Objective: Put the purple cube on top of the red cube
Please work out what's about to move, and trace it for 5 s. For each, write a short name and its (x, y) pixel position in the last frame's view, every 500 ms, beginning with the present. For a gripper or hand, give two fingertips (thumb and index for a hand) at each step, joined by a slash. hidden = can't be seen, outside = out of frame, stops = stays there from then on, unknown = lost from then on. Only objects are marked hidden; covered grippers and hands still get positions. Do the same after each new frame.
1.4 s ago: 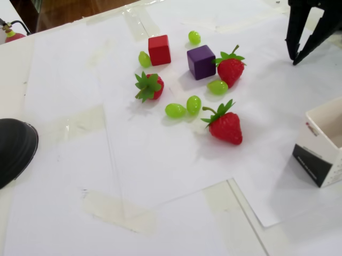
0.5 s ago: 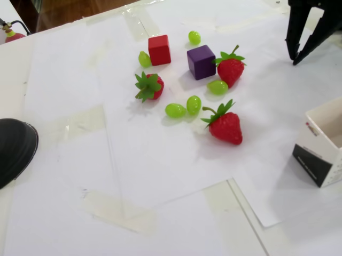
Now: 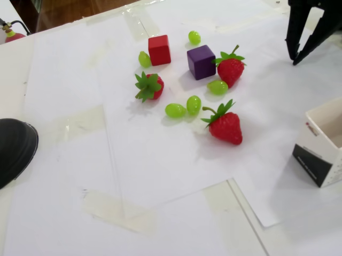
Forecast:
black robot gripper: (293, 60)/(294, 65) (293, 60)/(294, 65) (293, 60)/(294, 65) (289, 46)/(290, 51) (282, 23)/(284, 28) (278, 9)/(279, 14) outside outside (209, 29)/(211, 32) (203, 30)/(211, 39) (193, 29)/(207, 49)

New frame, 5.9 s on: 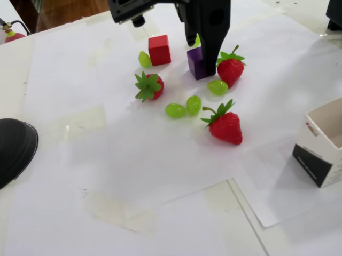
purple cube: (201, 62) (201, 63) (198, 51) (194, 35) (181, 23) (161, 15) (155, 22) (154, 26) (157, 26) (159, 29) (159, 29)
green grape: (144, 59) (144, 59) (144, 59) (144, 59) (144, 59) (144, 59) (144, 59) (144, 59) (144, 59) (141, 63) (138, 64)
black robot gripper: (191, 46)/(209, 76) (193, 53)/(208, 80) (191, 43)/(204, 67) (189, 28)/(199, 50) (177, 18)/(185, 38) (160, 10)/(165, 29) (153, 17)/(158, 36) (153, 20)/(158, 40) (155, 20)/(161, 41) (154, 25)/(159, 46) (153, 22)/(161, 51)

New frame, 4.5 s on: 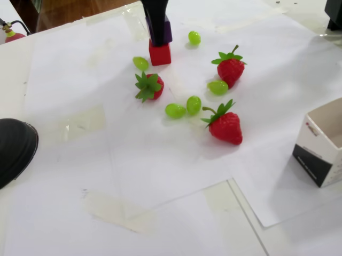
purple cube: (159, 29) (159, 29) (159, 29) (159, 29) (159, 29) (159, 29) (159, 29) (160, 29) (187, 62) (201, 78) (201, 78)
red cube: (160, 51) (160, 51) (160, 51) (160, 51) (160, 51) (160, 51) (160, 51) (160, 51) (161, 51) (177, 51) (188, 51)
red strawberry: (230, 69) (230, 69) (230, 69) (230, 69) (230, 69) (230, 69) (230, 69) (230, 69) (243, 73) (248, 73) (247, 72)
black robot gripper: (154, 25)/(159, 46) (153, 22)/(161, 51) (156, 9)/(167, 24) outside (236, 33)/(237, 36) (239, 37)/(240, 41) (245, 41)/(246, 46) (253, 45)/(254, 49) (255, 46)/(256, 50) (254, 45)/(255, 50) (255, 25)/(257, 30)
human hand: outside outside outside outside outside outside outside (175, 31)/(145, 35) (179, 40)/(148, 44) outside outside

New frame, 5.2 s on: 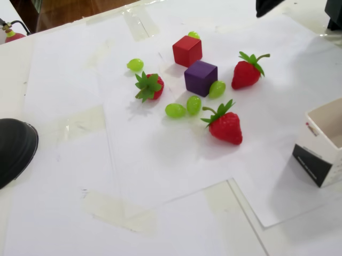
red cube: (188, 51) (188, 51) (188, 51) (188, 51) (188, 51) (188, 51) (188, 51) (192, 52) (195, 47) (196, 32) (197, 34)
black robot gripper: (256, 12)/(258, 17) outside (194, 23)/(199, 27) (181, 25)/(193, 30) (174, 31)/(194, 38) (172, 40)/(200, 49) (170, 49)/(206, 60) (178, 49)/(206, 61) (184, 43)/(208, 55) (185, 27)/(212, 42) (185, 27)/(214, 45)

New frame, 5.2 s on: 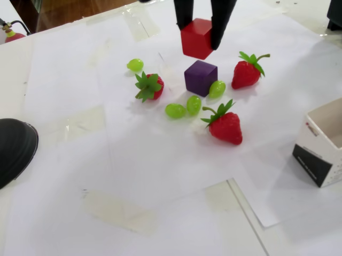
purple cube: (201, 78) (201, 78) (201, 78) (201, 78) (200, 79) (199, 80) (199, 81) (200, 50) (200, 21) (201, 24) (201, 27)
red cube: (197, 39) (199, 55) (200, 55) (206, 55) stops
green grape: (217, 89) (217, 89) (217, 89) (217, 89) (220, 89) (223, 88) stops
black robot gripper: (184, 31)/(215, 50) (186, 48)/(214, 66) (181, 47)/(214, 66) (175, 47)/(217, 67) (180, 60)/(216, 82) (185, 74)/(214, 96) (190, 76)/(209, 98) (190, 43)/(211, 65) (189, 14)/(214, 36) (190, 18)/(214, 39) (191, 22)/(214, 41)

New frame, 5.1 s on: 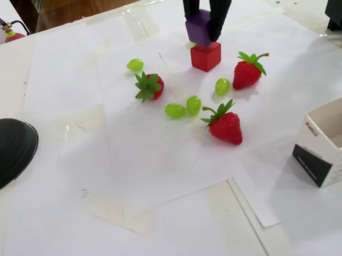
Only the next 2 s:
purple cube: (201, 28) (205, 31) (208, 33) stops
black robot gripper: (191, 23)/(214, 42) (190, 30)/(216, 46) (185, 30)/(220, 52) (190, 0)/(222, 11) (226, 3)/(237, 9)

